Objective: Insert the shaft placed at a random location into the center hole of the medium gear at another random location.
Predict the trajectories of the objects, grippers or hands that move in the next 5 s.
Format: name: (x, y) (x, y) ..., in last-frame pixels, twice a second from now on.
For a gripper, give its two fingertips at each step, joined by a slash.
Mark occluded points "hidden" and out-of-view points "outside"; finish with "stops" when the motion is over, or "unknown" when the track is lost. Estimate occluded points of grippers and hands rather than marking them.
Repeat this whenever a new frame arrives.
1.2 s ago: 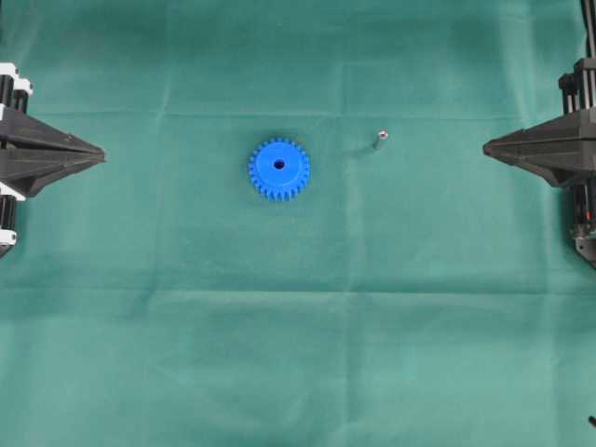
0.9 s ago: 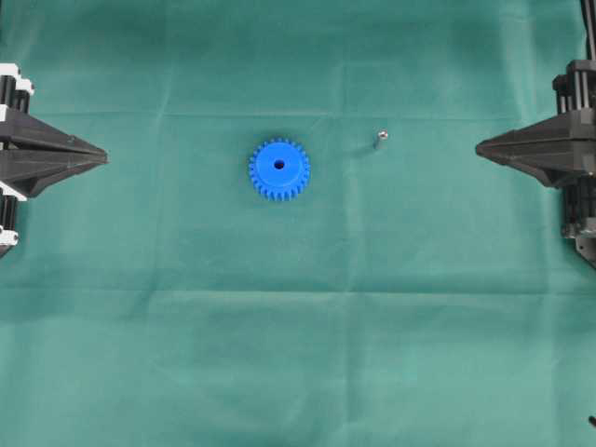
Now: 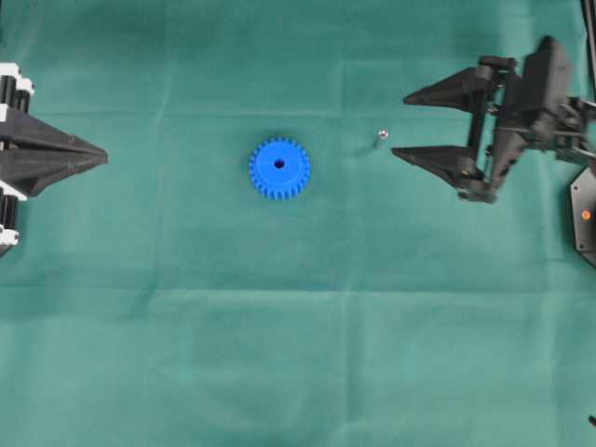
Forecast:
small metal shaft: (381, 140) (381, 140) (381, 140) (380, 133) (379, 127) (378, 120) (333, 133) (301, 141) (280, 147) (278, 152) (278, 155)
robot's right gripper: (388, 151)/(399, 95) (372, 151)/(386, 104) (369, 152)/(383, 111) (375, 134)/(377, 127) (371, 128)/(374, 121) (372, 115)/(375, 107) (339, 125)/(341, 117) (271, 138)/(272, 130) (269, 142)/(271, 133) (269, 149)/(270, 141) (267, 152)/(269, 144)

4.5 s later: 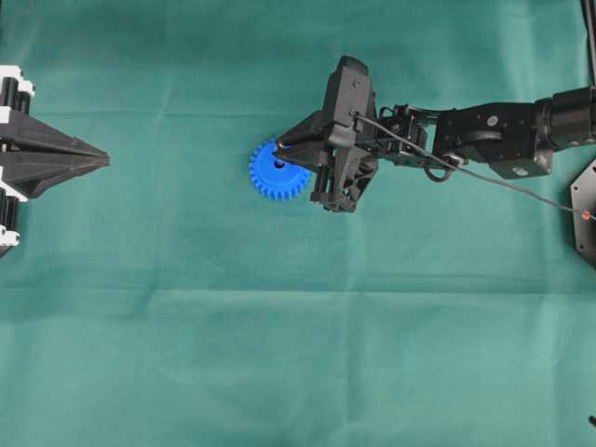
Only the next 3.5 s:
robot's right gripper: (269, 149)/(270, 141) (267, 152)/(269, 144) (267, 155)/(268, 147) (268, 156)/(269, 148) (265, 161)/(267, 154) (266, 162)/(268, 154) (261, 187)/(270, 136) (270, 165)/(278, 112)

